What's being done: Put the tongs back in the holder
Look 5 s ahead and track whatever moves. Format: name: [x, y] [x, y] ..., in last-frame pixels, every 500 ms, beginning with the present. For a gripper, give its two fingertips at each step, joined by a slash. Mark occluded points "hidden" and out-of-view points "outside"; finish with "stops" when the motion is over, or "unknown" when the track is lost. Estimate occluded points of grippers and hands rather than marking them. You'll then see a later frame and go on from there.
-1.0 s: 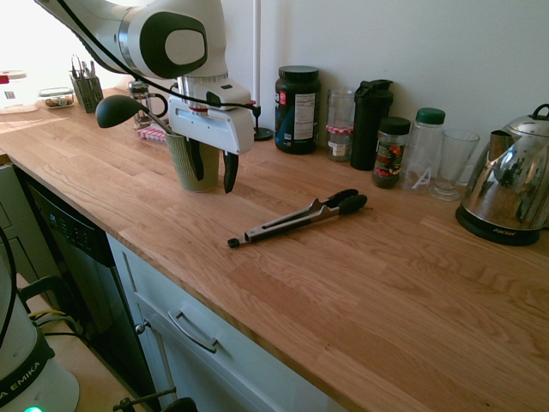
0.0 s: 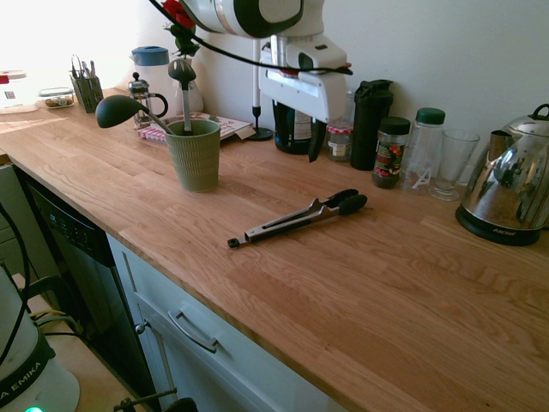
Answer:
metal tongs with black tips: [304, 216] [304, 216] [304, 216] [302, 216] [301, 215] [301, 206] [309, 163] [291, 110] [229, 37] [183, 30] [195, 61]
gripper: [313, 158]/[288, 144] [325, 192]/[303, 175] [321, 205]/[299, 188] [320, 208]/[302, 194] [318, 206]/[306, 198] [316, 197]/[316, 197] [320, 146]/[320, 146] [285, 89]/[285, 89] [223, 14]/[223, 14] [173, 6]/[173, 6] [204, 55]/[204, 55]

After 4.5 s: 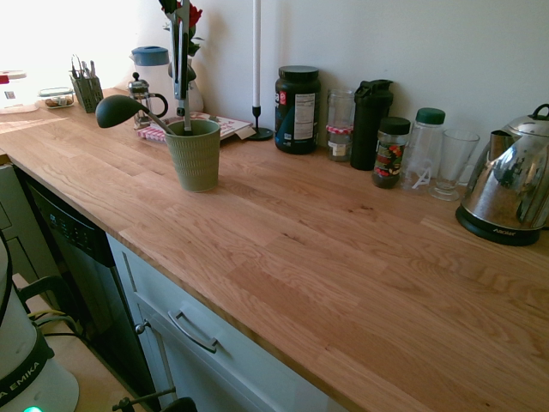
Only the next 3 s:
metal tongs with black tips: [180, 30] [196, 63] [212, 97] [217, 109] stops
dark slotted spoon with metal handle: [184, 96] [191, 96] [198, 96] [205, 96] [211, 96] stops
gripper: [171, 6]/[171, 6] [205, 57]/[205, 57] [219, 90]/[219, 90] [219, 95]/[219, 95] [218, 86]/[208, 84] [219, 53]/[197, 50] [242, 112]/[208, 103]

